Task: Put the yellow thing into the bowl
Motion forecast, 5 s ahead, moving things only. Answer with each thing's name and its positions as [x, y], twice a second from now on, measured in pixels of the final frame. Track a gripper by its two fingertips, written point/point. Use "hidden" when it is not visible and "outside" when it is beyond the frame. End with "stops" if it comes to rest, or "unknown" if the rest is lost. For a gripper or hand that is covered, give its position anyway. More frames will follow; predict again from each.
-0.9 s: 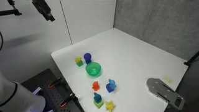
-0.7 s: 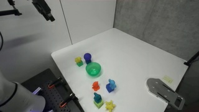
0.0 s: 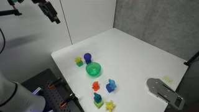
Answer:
yellow toy figure: [78, 59] [78, 59] [78, 59] [78, 59] [78, 59] [78, 59] [78, 59] [78, 59] [78, 59] [80, 58] [84, 57]
gripper: [59, 24]/[54, 22] [70, 33]/[64, 29] [72, 45]/[66, 41] [75, 54]/[69, 49] [78, 60]/[73, 55] [81, 62]/[76, 58] [80, 60]/[75, 55] [81, 61]/[77, 55] [80, 61]/[78, 57] [80, 58]/[78, 55] [83, 55]/[82, 52]

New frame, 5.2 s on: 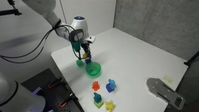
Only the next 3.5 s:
yellow toy figure: [86, 56] [93, 65] [97, 71] hidden [95, 73] stops
green plastic bowl: [93, 69] [93, 69] [95, 70] [97, 67] [95, 71] stops
gripper: [88, 57]/[86, 55] [95, 66]/[94, 63] [96, 68]/[93, 63] [95, 60]/[91, 54] [90, 50]/[85, 45] [85, 44]/[80, 39] [82, 36]/[74, 30] [82, 26]/[74, 21]

